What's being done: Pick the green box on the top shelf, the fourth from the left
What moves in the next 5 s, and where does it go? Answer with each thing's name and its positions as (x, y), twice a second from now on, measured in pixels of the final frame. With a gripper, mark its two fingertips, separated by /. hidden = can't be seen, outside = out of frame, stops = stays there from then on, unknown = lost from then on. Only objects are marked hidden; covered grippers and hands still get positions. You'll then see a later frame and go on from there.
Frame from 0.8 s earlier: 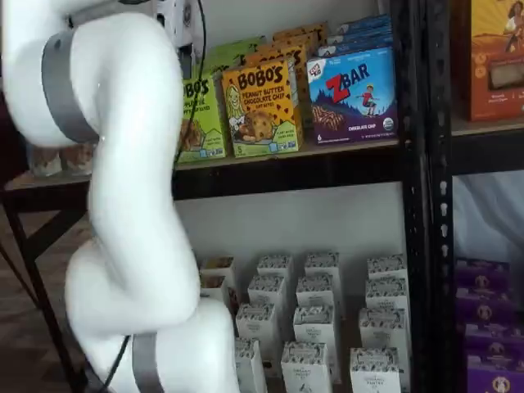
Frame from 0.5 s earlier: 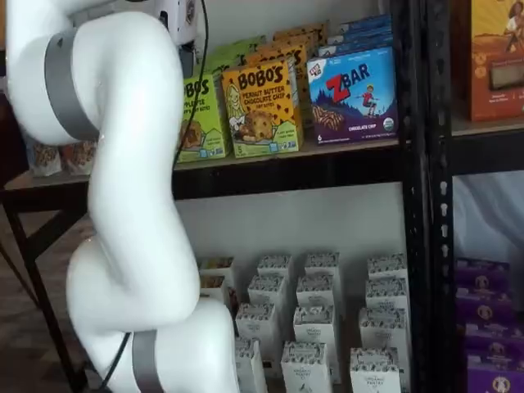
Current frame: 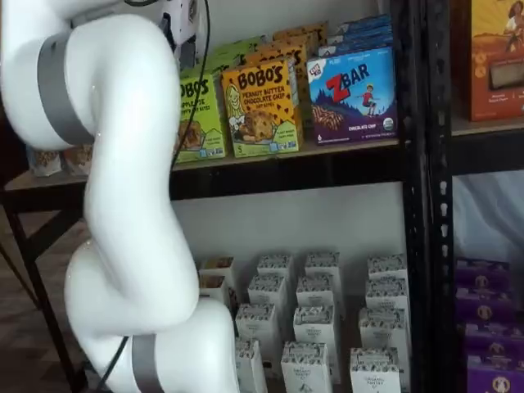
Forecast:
white gripper with black fingers: (164, 83)/(183, 71) (174, 79)/(185, 67) (183, 83)/(193, 71) (193, 91)/(202, 78) (196, 100)/(205, 87) (196, 106)/(206, 93) (196, 111)/(206, 98) (196, 113)/(204, 101) (196, 112)/(203, 104) stops

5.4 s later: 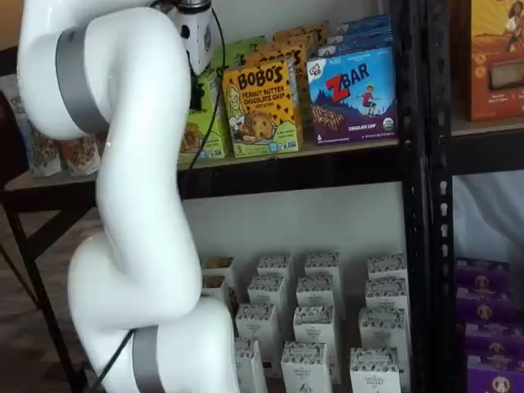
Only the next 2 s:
green Bobo's apple pie box: (196, 117) (196, 116) (195, 114) (193, 110) (183, 99)
white gripper with black fingers: (196, 111)/(202, 105) (196, 110)/(202, 104) (194, 107)/(200, 101) (192, 102)/(198, 97) (177, 88)/(184, 84)

